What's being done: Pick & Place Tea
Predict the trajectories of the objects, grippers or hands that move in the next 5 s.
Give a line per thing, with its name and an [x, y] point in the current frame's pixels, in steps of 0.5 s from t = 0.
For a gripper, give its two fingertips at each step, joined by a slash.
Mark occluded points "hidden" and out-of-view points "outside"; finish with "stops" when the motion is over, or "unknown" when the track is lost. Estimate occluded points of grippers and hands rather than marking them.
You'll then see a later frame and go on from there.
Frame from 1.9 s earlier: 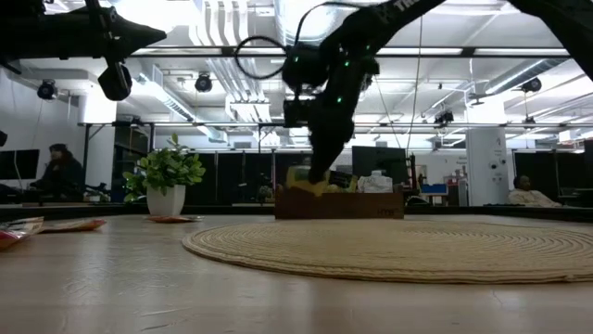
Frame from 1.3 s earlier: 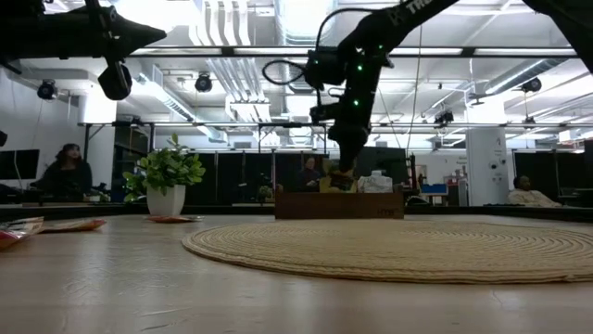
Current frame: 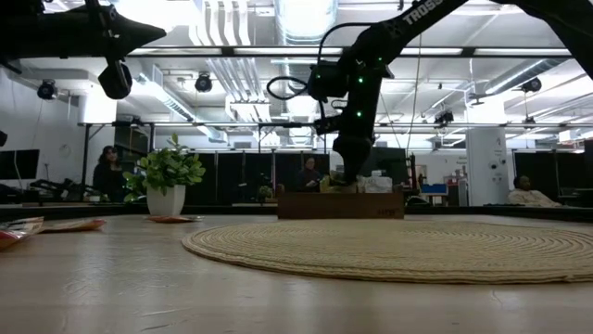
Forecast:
yellow-green tea packet: hidden hidden hidden [355, 214] [355, 214] [355, 214] [355, 214] [355, 214] [350, 213] [344, 183] [343, 161]
robot's right gripper: [350, 184]/[353, 178] [348, 179]/[352, 171] [352, 178]/[359, 172] [343, 147]/[356, 163] [369, 174]/[390, 187] [363, 200]/[383, 215] [362, 212]/[380, 223] [370, 221]/[378, 226] [370, 216]/[370, 216] [353, 166]/[353, 166] [349, 142]/[349, 142]

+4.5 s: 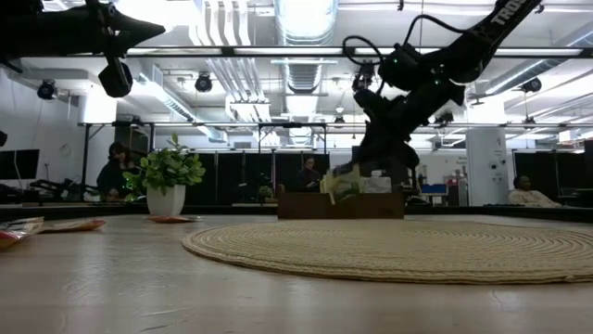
yellow-green tea packet: [344, 183] [343, 161] [340, 173] [338, 187] [340, 186] [337, 186] [337, 193] stops
robot's right gripper: [353, 166]/[353, 166] [349, 142]/[349, 142] [347, 150]/[347, 150] [344, 170]/[344, 170] [343, 166]/[343, 166] [341, 170]/[341, 170] [345, 177]/[345, 177] [343, 175]/[343, 175] [349, 181]/[349, 179] [351, 168]/[353, 163] [349, 162]/[350, 158]

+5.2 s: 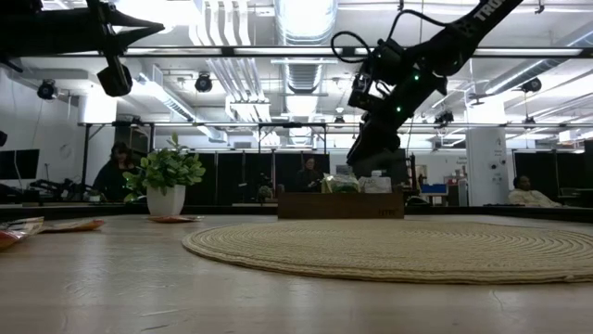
robot's right gripper: [347, 164]/[347, 159] [346, 187]/[347, 177] [338, 199]/[337, 190] [352, 194]/[350, 188] [342, 171]/[342, 166] [349, 203]/[349, 196] [344, 186]/[344, 179] [339, 161]/[341, 158] [339, 186]/[341, 180] [334, 194]/[336, 187] [334, 193]/[334, 187]

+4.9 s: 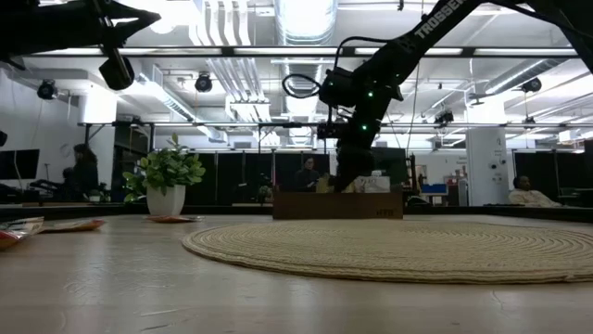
robot's right gripper: [338, 193]/[337, 187] [329, 190]/[331, 186] [326, 157]/[330, 156] [326, 117]/[332, 123] [349, 72]/[353, 81] [384, 37]/[384, 37] outside outside outside outside [462, 47]/[462, 47]

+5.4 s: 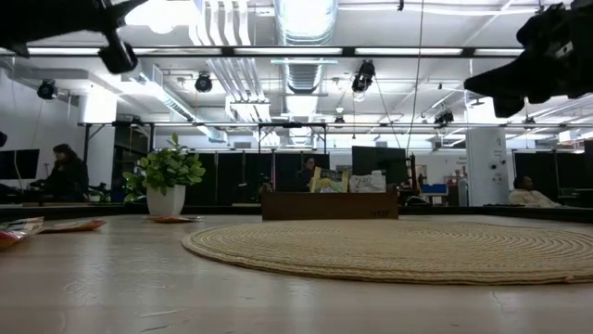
robot's left gripper: [169, 6]/[169, 5] outside outside outside [83, 18]/[82, 11] [54, 110]/[42, 83] [41, 180]/[21, 162] [43, 192]/[24, 175] [37, 207]/[20, 192] [39, 208]/[27, 195] [21, 202]/[16, 197]
robot's right gripper: [464, 86]/[464, 86] [470, 115]/[470, 115] stops

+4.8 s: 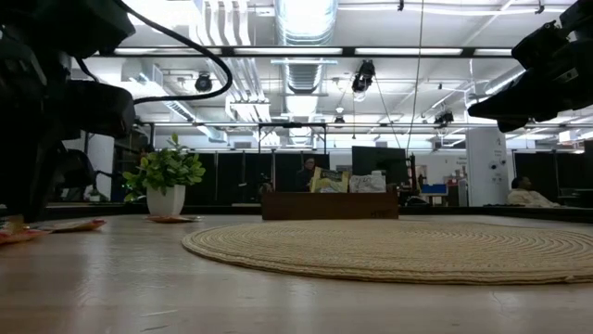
orange-red tea packet: [5, 227] [6, 212] [80, 164] [144, 195] [168, 227] stops
robot's left gripper: [24, 204]/[16, 195] [27, 176]/[27, 176] [93, 101]/[93, 101] [181, 100]/[181, 100] [195, 112]/[195, 110] [178, 150]/[188, 133] [178, 193]/[196, 177] [176, 212]/[197, 195] [166, 224]/[188, 207] [168, 222]/[189, 203] [161, 248]/[179, 235]

